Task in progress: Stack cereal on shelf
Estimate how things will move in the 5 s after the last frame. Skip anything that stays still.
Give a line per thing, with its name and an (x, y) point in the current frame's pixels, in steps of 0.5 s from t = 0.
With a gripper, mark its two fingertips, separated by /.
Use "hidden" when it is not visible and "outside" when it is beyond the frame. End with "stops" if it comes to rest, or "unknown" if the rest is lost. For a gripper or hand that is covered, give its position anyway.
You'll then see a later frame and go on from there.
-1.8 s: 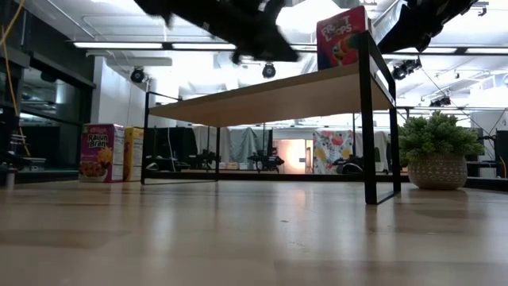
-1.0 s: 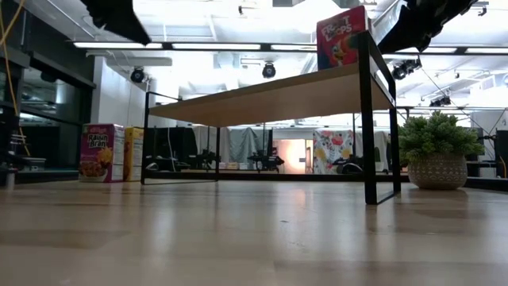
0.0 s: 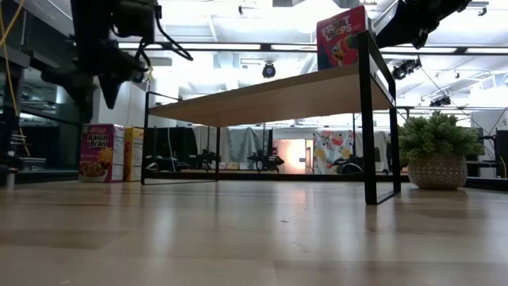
purple Raisin Bran box: (102, 153) (102, 153) (102, 153) (100, 153) (98, 147) (131, 127) (187, 97) (244, 67) (269, 57) (272, 61) (276, 64)
robot's left gripper: (111, 108)/(91, 117) (111, 118)/(95, 128) (109, 127)/(95, 134) (107, 131)/(96, 136) (105, 131)/(97, 134) (100, 86)/(96, 86) (153, 18)/(152, 13) (241, 35)/(237, 33) (276, 48)/(272, 48) (283, 46)/(278, 46) (287, 44)/(280, 45)

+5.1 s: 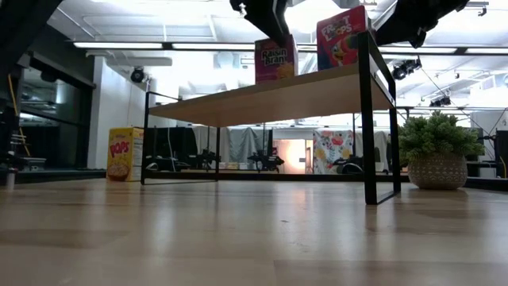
purple Raisin Bran box: (276, 65) (276, 65) (276, 65) (276, 65) (277, 65) (283, 65) (289, 63) (295, 62) (301, 61) (306, 60) (306, 60)
robot's left gripper: (288, 43)/(281, 45) (278, 30)/(272, 33) (237, 20)/(238, 17) (240, 77)/(240, 77) (257, 81)/(257, 81) (262, 81)/(262, 81) (272, 63)/(272, 63) (288, 66)/(288, 66) (252, 46)/(252, 46) (278, 51)/(278, 51) (312, 77)/(312, 77)

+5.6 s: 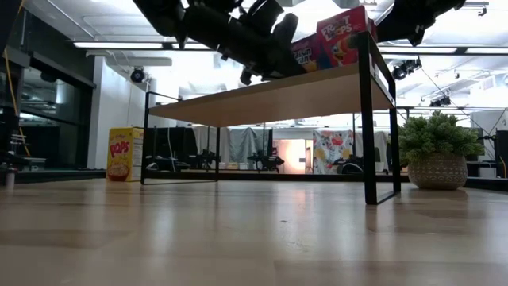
robot's left gripper: (309, 77)/(309, 77) (279, 32)/(279, 32) (165, 34)/(166, 33) (140, 75)/(134, 84) (137, 107)/(118, 113) (143, 121)/(124, 128) (140, 120)/(121, 127) (130, 120)/(110, 123) (135, 126)/(114, 132) (129, 142)/(109, 147) (124, 142)/(112, 145)

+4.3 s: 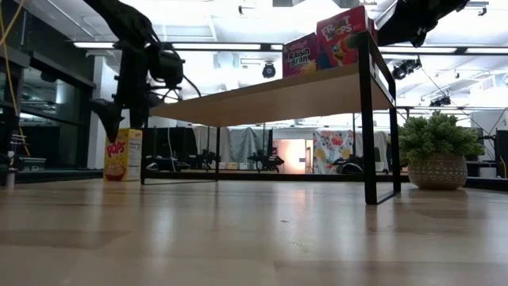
yellow Corn Pops box: (123, 154) (122, 154) (128, 140) (179, 66) (229, 43) (242, 62) (247, 68) (251, 69) (256, 68) (258, 68) (265, 69)
robot's left gripper: (132, 136)/(111, 141) (127, 143)/(110, 147) (129, 130)/(122, 132) (177, 44)/(173, 49) (223, 40)/(217, 42) (234, 55)/(228, 56) (242, 66)/(235, 68) (245, 66)/(234, 70) (247, 61)/(233, 68) (250, 55)/(236, 63) (255, 37)/(245, 45)

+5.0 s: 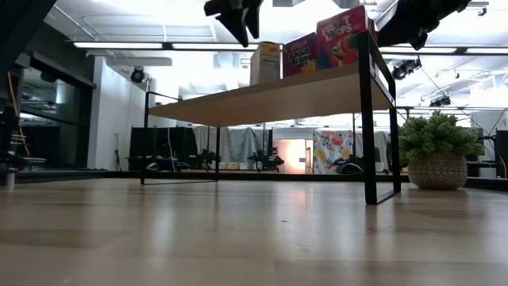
robot's left gripper: (255, 37)/(245, 45) outside (254, 37)/(254, 37) (264, 78)/(264, 78) (264, 83)/(264, 83) (248, 81)/(248, 81) (254, 87)/(254, 87) (263, 83)/(263, 83) (266, 80)/(266, 80) (270, 78)/(270, 78) (242, 51)/(242, 51)

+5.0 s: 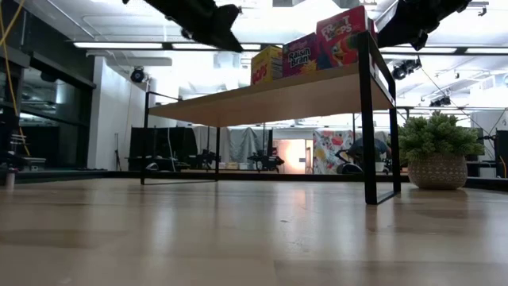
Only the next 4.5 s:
robot's left gripper: (242, 51)/(242, 51) (249, 81)/(249, 81) (256, 86)/(256, 86) (255, 87)/(255, 87) (252, 80)/(252, 80) (246, 73)/(246, 73) (225, 53)/(225, 53) (198, 1)/(198, 1) outside (199, 3)/(199, 3)
robot's right gripper: (369, 47)/(369, 47) (369, 47)/(369, 47) (369, 47)/(369, 47) (369, 47)/(369, 47) (369, 47)/(369, 47) (369, 47)/(369, 47) (369, 46)/(369, 46) (359, 17)/(360, 25) outside outside

